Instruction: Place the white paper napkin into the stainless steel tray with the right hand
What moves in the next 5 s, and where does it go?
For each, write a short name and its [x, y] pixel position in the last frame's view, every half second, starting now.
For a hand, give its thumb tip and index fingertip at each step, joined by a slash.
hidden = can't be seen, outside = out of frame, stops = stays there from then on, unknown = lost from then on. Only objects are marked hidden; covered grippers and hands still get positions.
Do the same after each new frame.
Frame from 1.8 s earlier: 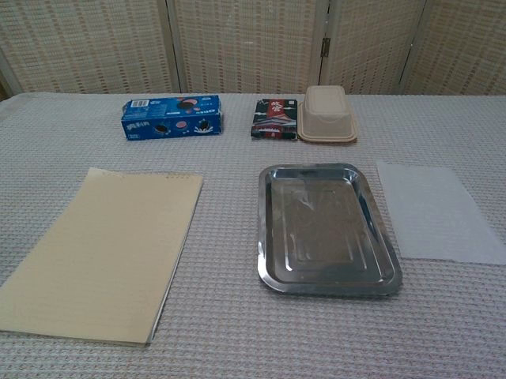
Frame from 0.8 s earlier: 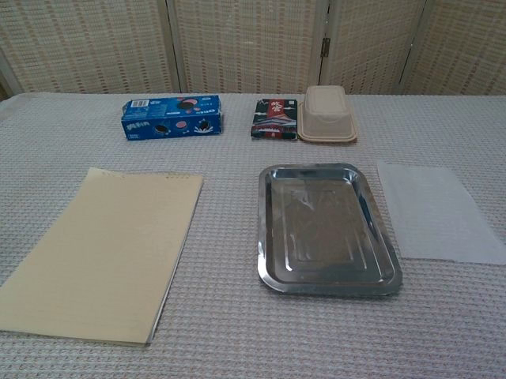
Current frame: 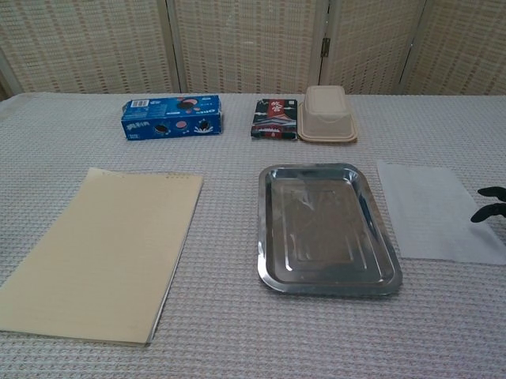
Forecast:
white paper napkin: [435, 212] [438, 211] [439, 216] [440, 212] [428, 173] [399, 131] [352, 100] [323, 176] [308, 208] [310, 221] [313, 222]
right robot hand: [504, 257]/[473, 220] [487, 263]/[468, 237] [499, 254]/[497, 239] [500, 245]/[504, 234] [475, 172]/[493, 172] [438, 106]/[462, 113] [389, 87]/[409, 94] [360, 193]/[376, 195] [345, 239]/[360, 239] [349, 257]/[364, 255] [356, 255]/[371, 253]

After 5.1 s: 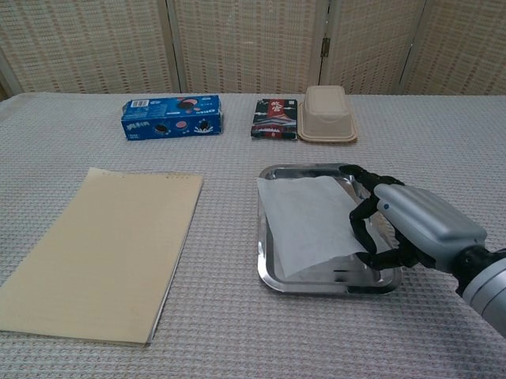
white paper napkin: [314, 221] [314, 227] [319, 225] [323, 223] [325, 224] [326, 228] [324, 225] [323, 226] [322, 227] stops
right robot hand: [357, 253]/[372, 252] [358, 262]/[363, 251] [362, 259]/[359, 244] [366, 256]/[345, 206] [368, 260]/[333, 185] [363, 265]/[323, 198] [359, 263]/[319, 199] [356, 271]/[315, 208] [351, 276]/[313, 214] [348, 268]/[309, 204] [348, 243]/[300, 168]

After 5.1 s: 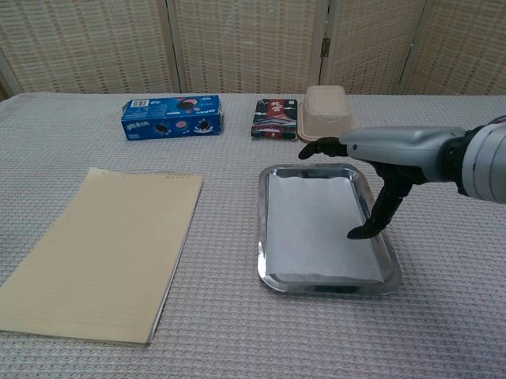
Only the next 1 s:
right robot hand: [348, 236]/[300, 157] [454, 195]/[409, 79] outside

